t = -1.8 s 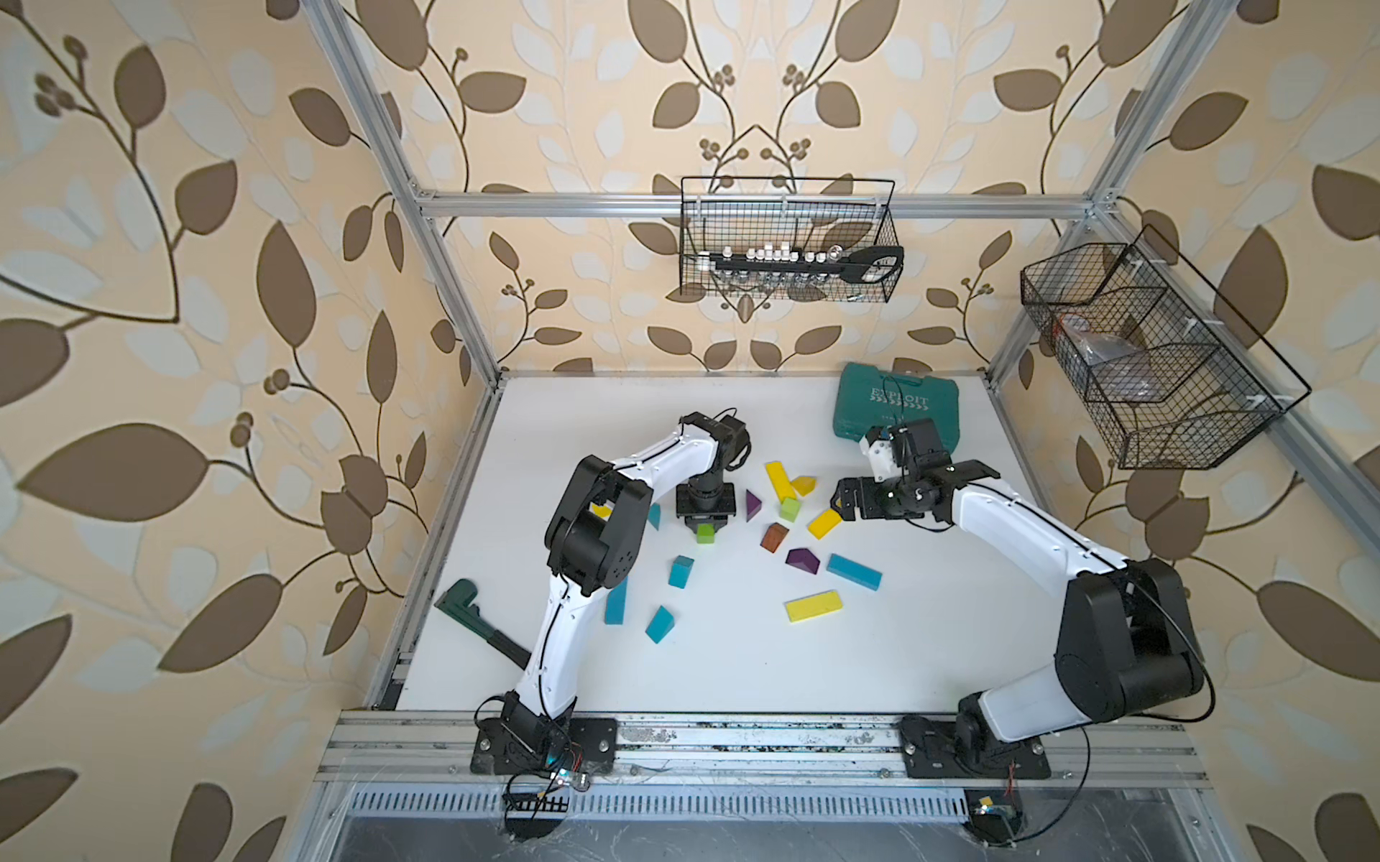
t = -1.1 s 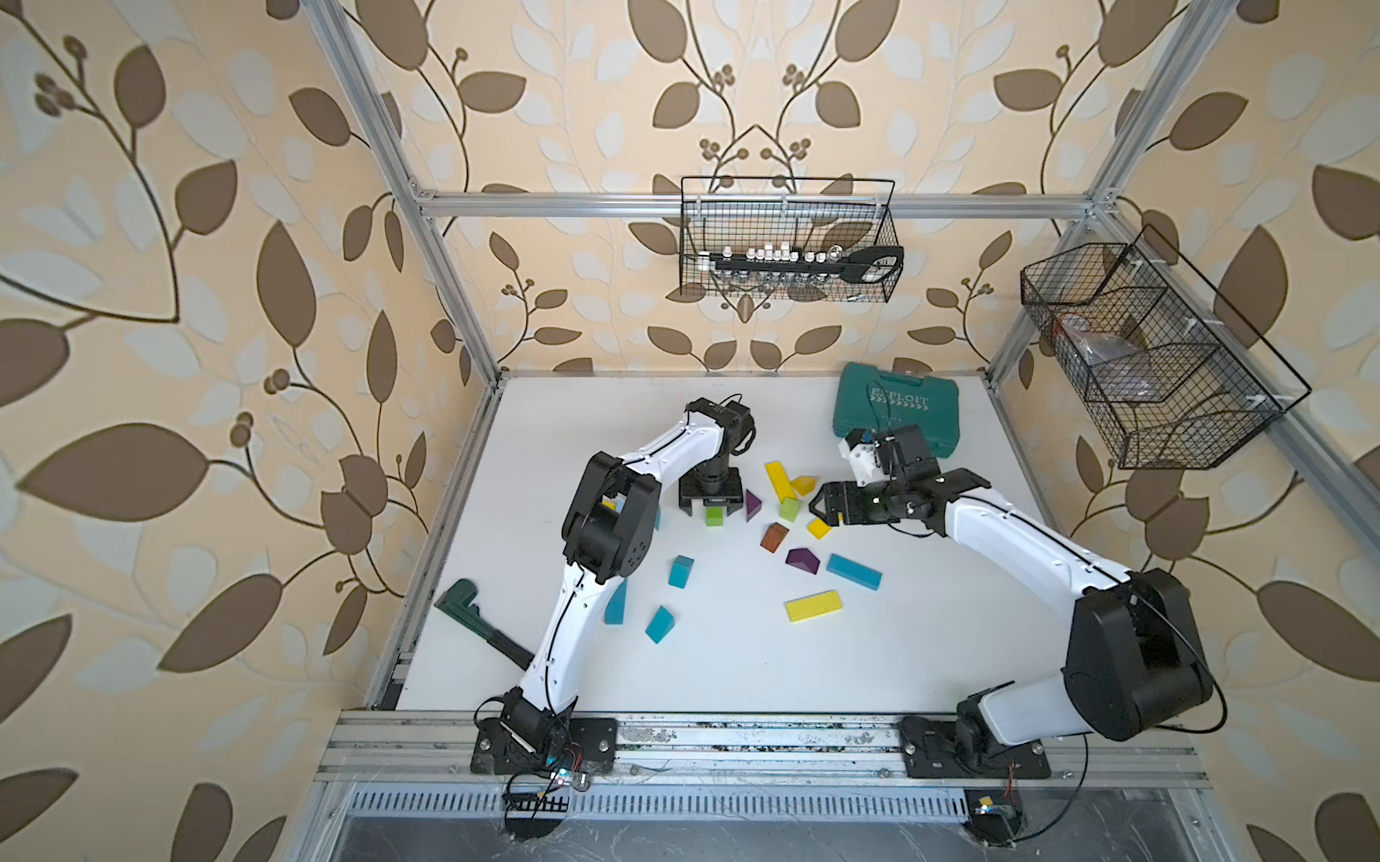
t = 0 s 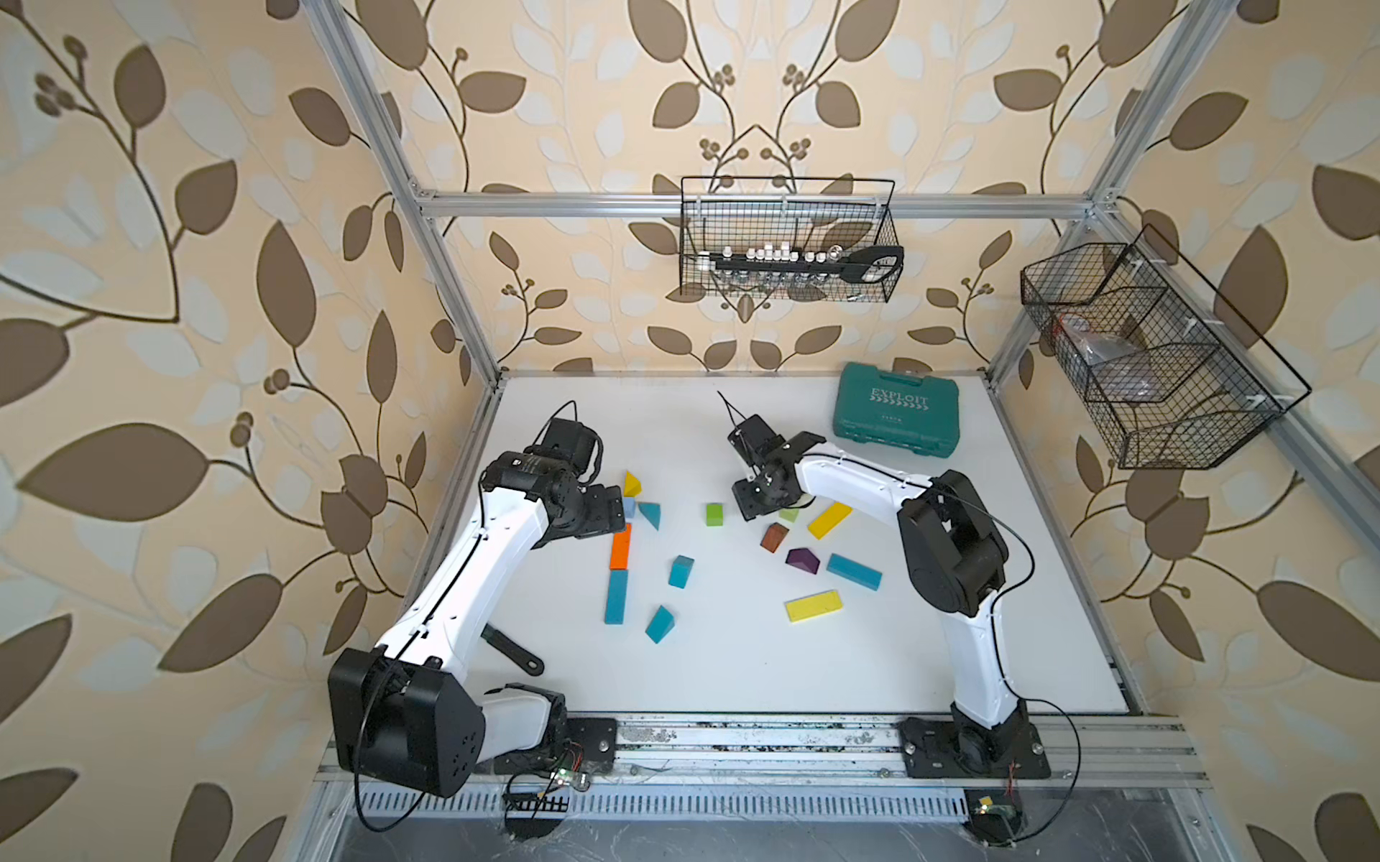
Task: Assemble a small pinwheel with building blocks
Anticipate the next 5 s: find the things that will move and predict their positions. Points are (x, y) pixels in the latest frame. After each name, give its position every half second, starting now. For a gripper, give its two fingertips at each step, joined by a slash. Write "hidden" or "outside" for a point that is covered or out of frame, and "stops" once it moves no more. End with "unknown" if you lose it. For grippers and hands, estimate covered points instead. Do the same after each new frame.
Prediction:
teal triangular block: (679, 571) (679, 571) (679, 571) (679, 571) (679, 571) (679, 571) (679, 571) (685, 573) (711, 566) (740, 554) (746, 550)
left gripper: (619, 526)/(617, 502) (621, 530)/(619, 504) (621, 530)/(619, 504) (622, 531)/(620, 504) (624, 532)/(622, 506) (635, 547)/(662, 536) (652, 564)/(701, 566) (669, 568)/(703, 569) (699, 563)/(719, 557) (732, 555)/(741, 540) (739, 546)/(749, 529)
right gripper: (744, 517)/(768, 509) (742, 519)/(763, 513) (734, 519)/(754, 524) (730, 521)/(750, 532) (729, 522)/(750, 536) (760, 519)/(776, 540) (800, 514)/(811, 540) (809, 521)/(821, 547) (778, 557)/(799, 583) (739, 573)/(767, 599) (734, 546)/(758, 575)

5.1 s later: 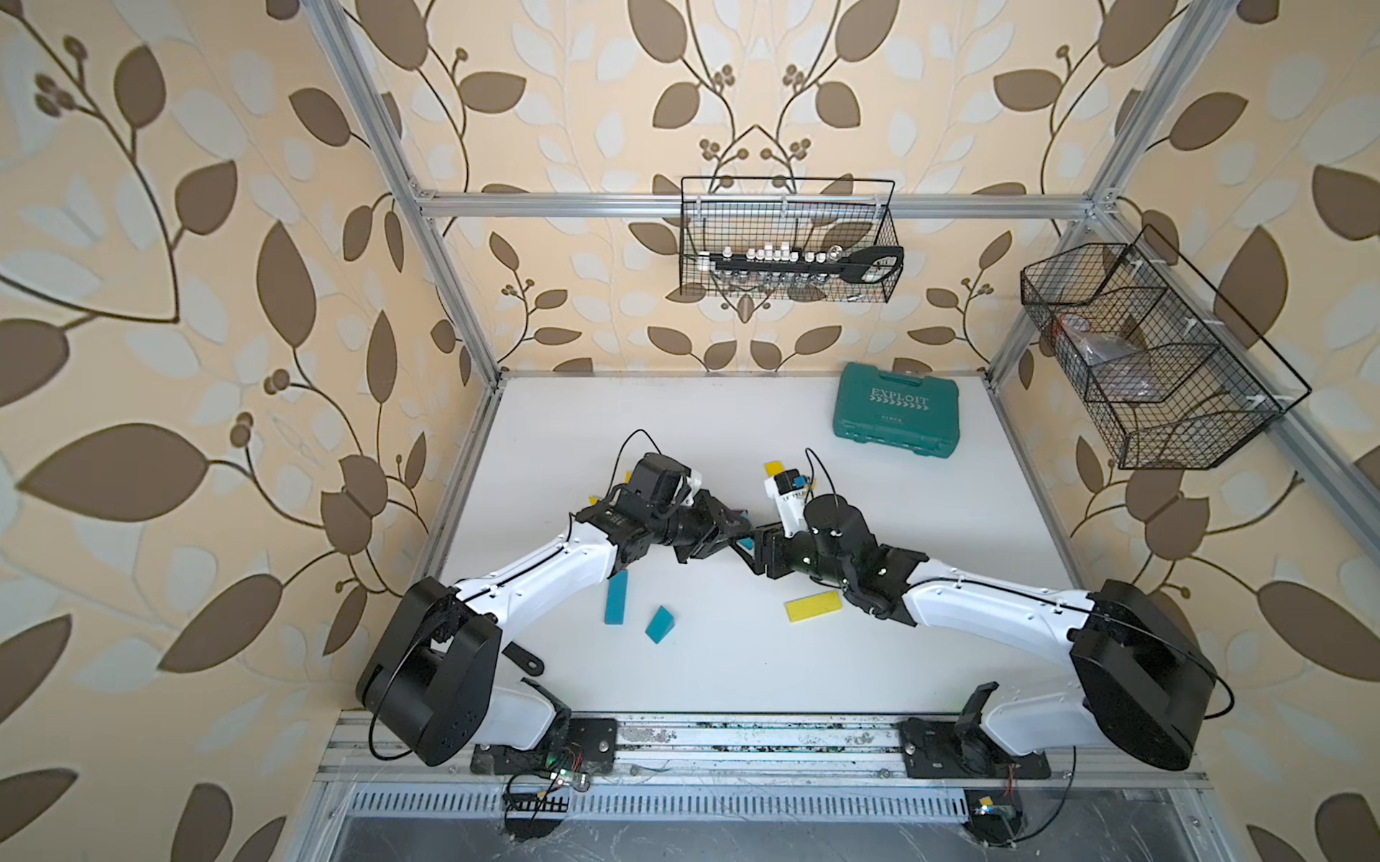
teal triangular block: (746, 545) (737, 541) (731, 537) (706, 569) (689, 596) stops
left gripper: (740, 541)/(750, 524) (731, 537)/(742, 519) (724, 534)/(733, 517) (694, 564)/(718, 533) (665, 586)/(700, 556) (648, 593)/(697, 584) (649, 595)/(700, 602) (658, 594)/(700, 606) (661, 593)/(702, 603) (660, 596)/(705, 602) (662, 594)/(708, 594)
right gripper: (733, 541)/(757, 571) (727, 537)/(748, 569) (722, 532)/(742, 567) (719, 542)/(739, 576) (732, 562)/(757, 597) (752, 586)/(779, 619) (768, 590)/(793, 624) (782, 586)/(808, 621) stops

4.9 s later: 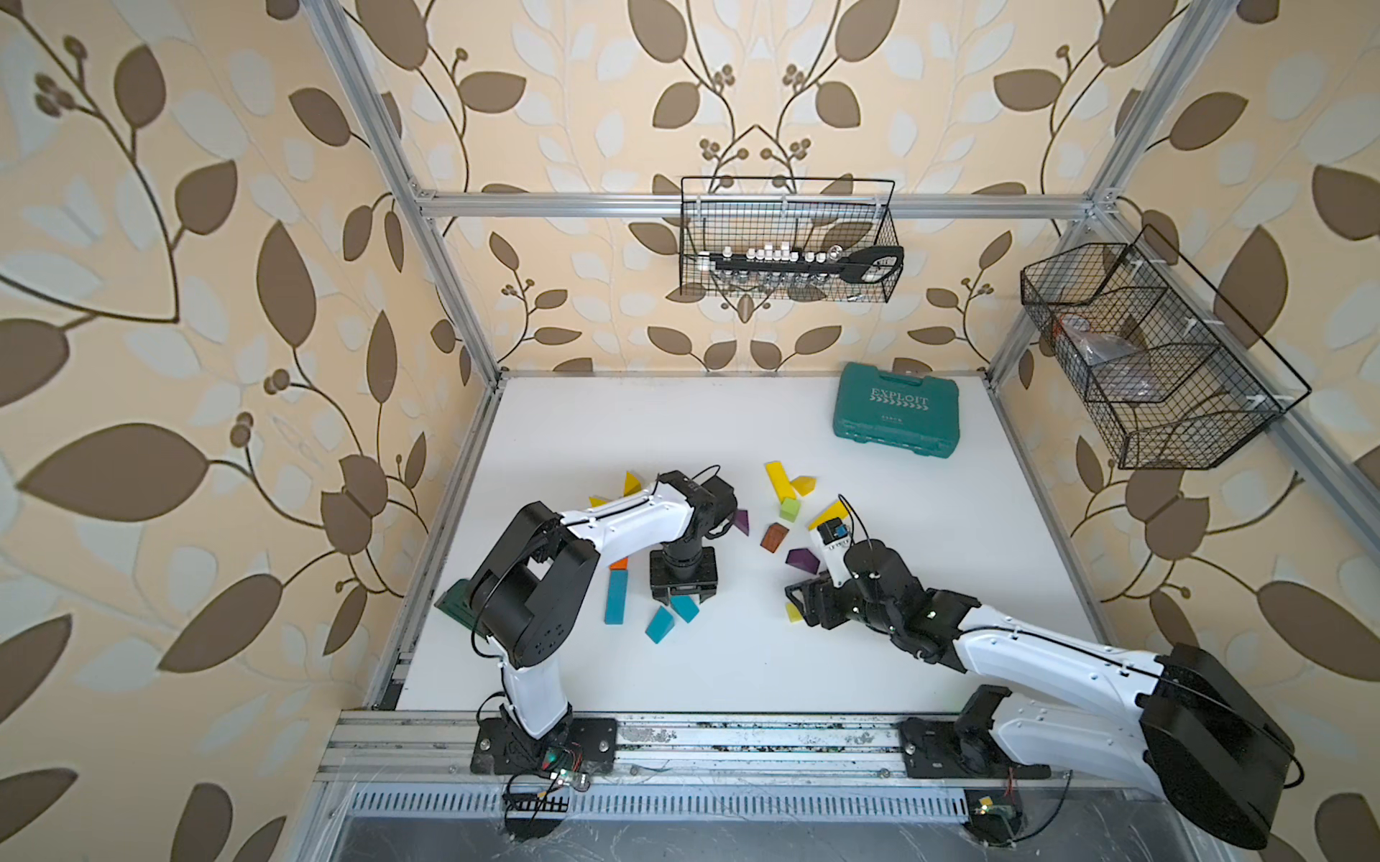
teal triangular block: (684, 606) (688, 592) (692, 578) (688, 586) (699, 588) (725, 564) (751, 540) (765, 539) (747, 555) (712, 575) (703, 584)
left gripper: (660, 597)/(707, 597) (673, 582)/(713, 583) (686, 567)/(718, 569) (694, 578)/(724, 586) (696, 578)/(729, 584) (723, 560)/(746, 557) (750, 543)/(763, 530) (762, 539)/(772, 522) (708, 541)/(731, 514) (635, 552)/(666, 522) (617, 573)/(651, 552)
right gripper: (787, 590)/(813, 625) (788, 589)/(814, 625) (789, 588)/(815, 625) (793, 586)/(819, 625) (793, 586)/(819, 625) (775, 568)/(803, 604) (756, 550)/(787, 584) (752, 543)/(783, 572) (739, 549)/(753, 573) (710, 568)/(718, 595) (696, 583)/(720, 611)

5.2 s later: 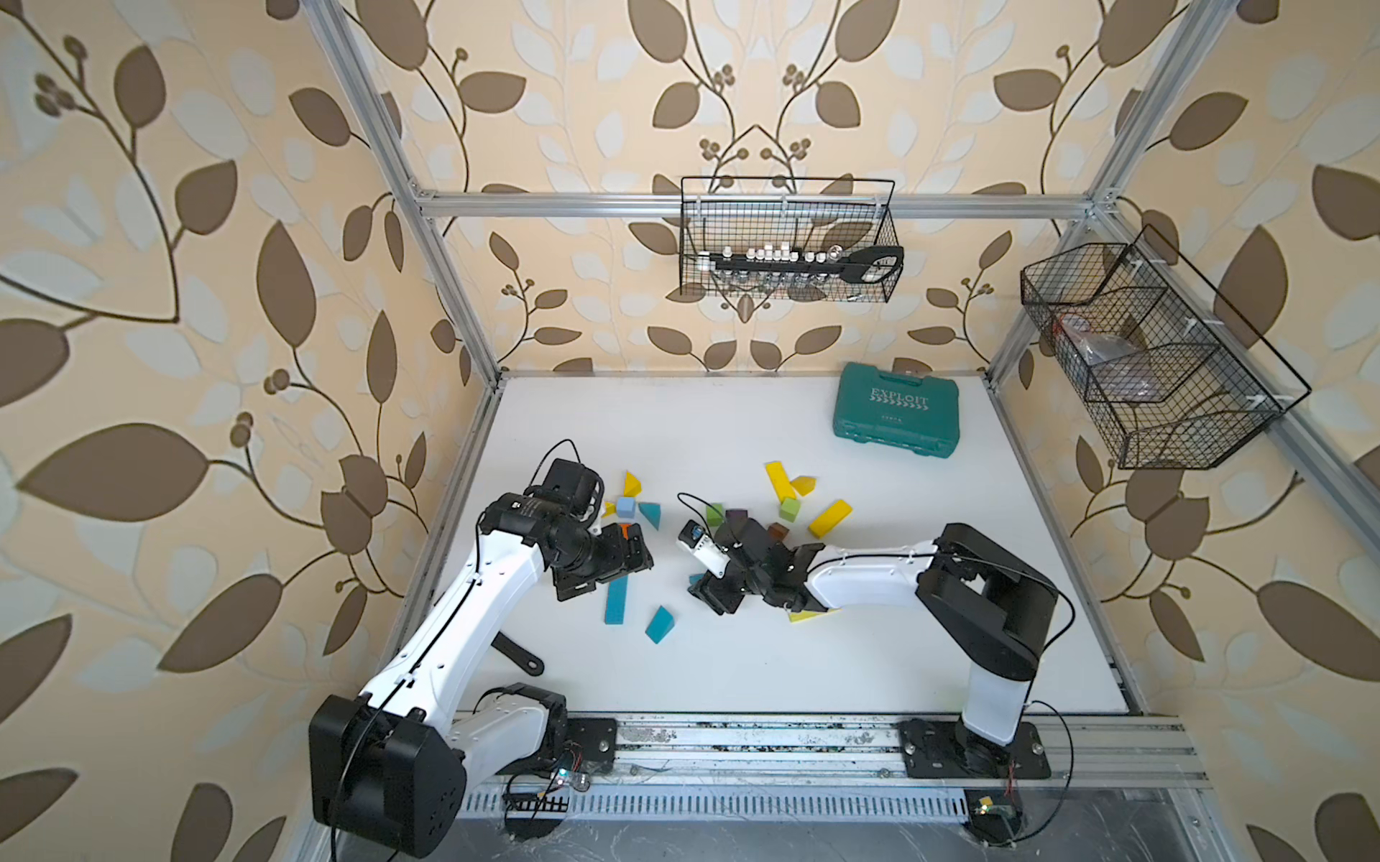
teal triangular block: (703, 584) (703, 584) (703, 584) (703, 584) hidden hidden hidden (705, 582) (700, 578) (690, 567) (681, 558)
left gripper: (610, 580)/(649, 560) (638, 571)/(701, 573) (670, 573)/(730, 584) (676, 581)/(727, 596) (677, 586)/(722, 601) (679, 590)/(717, 605) (677, 587)/(718, 604) (683, 584)/(718, 600) (677, 581)/(713, 594) (667, 568)/(699, 577) (658, 558)/(693, 567)
right gripper: (692, 586)/(720, 612) (763, 578)/(791, 612) (797, 577)/(821, 615) (800, 583)/(824, 619) (800, 585)/(825, 621) stops

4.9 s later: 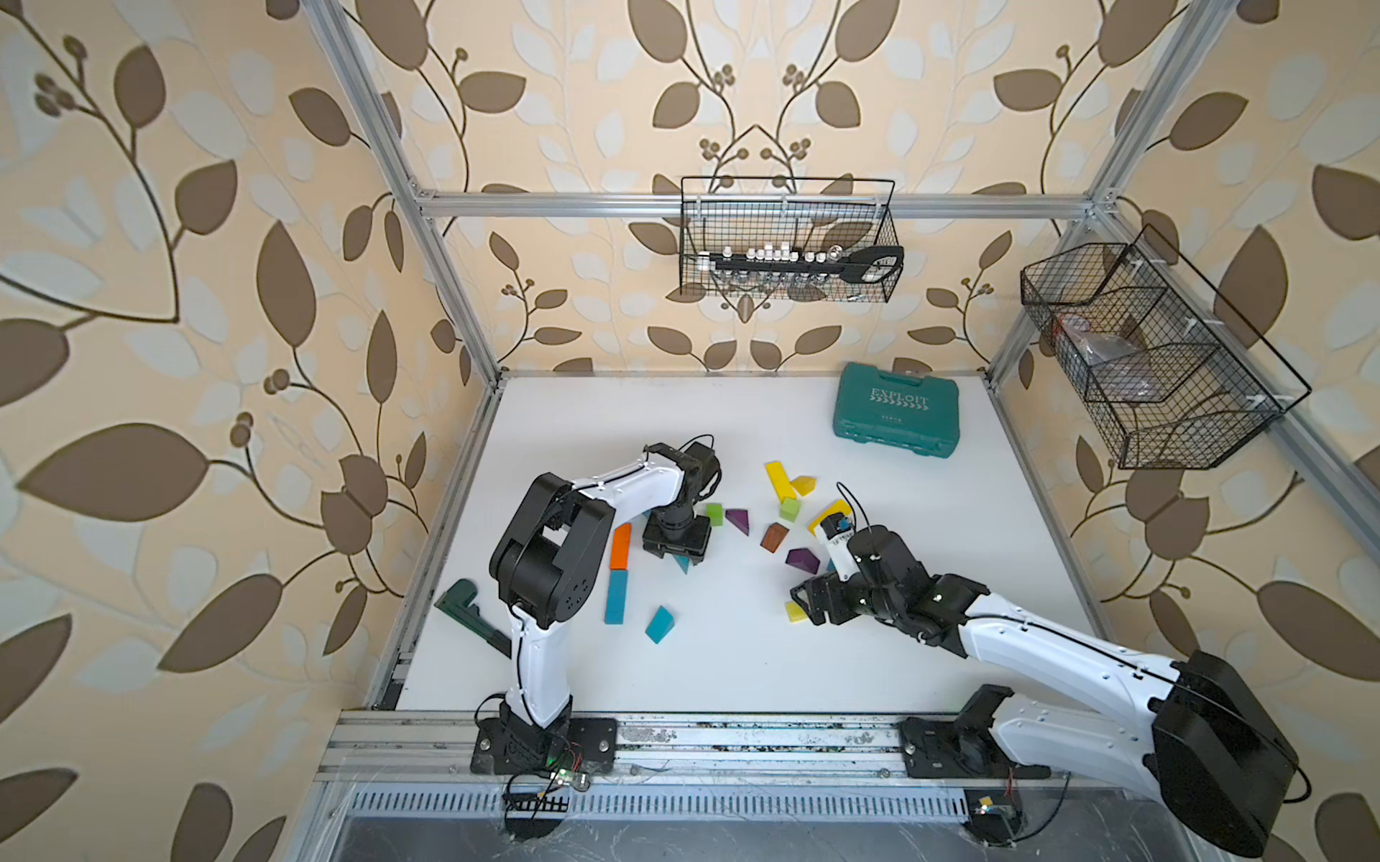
teal triangular block: (681, 558) hidden hidden hidden (677, 552) (678, 547) (680, 539) (682, 531) stops
left gripper: (660, 556)/(694, 565) (652, 564)/(688, 574) (647, 569)/(684, 580) (648, 570)/(684, 581) (653, 565)/(689, 574) (658, 552)/(692, 561) (663, 539)/(692, 549) (667, 527)/(693, 537) (671, 523)/(694, 532) stops

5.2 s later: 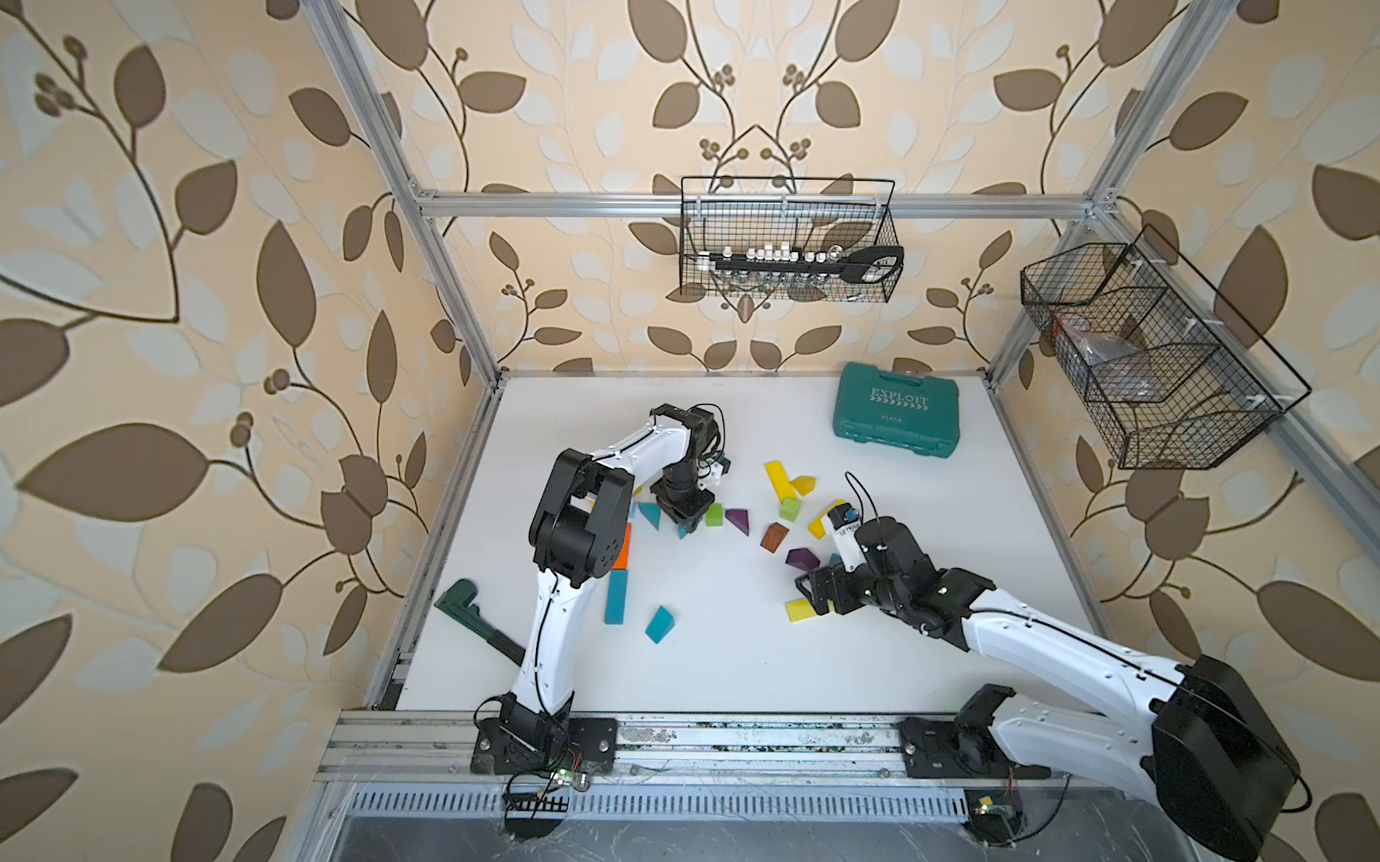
left gripper: (673, 517)/(692, 530) (673, 517)/(694, 530) (675, 515)/(698, 528) (661, 517)/(693, 525) (654, 574)/(663, 546) (658, 584)/(660, 545) (665, 583)/(668, 545) (700, 582)/(712, 544) (760, 565)/(788, 543) stops
right gripper: (798, 580)/(822, 612) (798, 580)/(822, 612) (798, 578)/(822, 610) (805, 579)/(828, 613) (793, 564)/(809, 592) (789, 553)/(802, 577) (786, 552)/(799, 576) (781, 550)/(793, 572) (786, 530)/(795, 547) stops

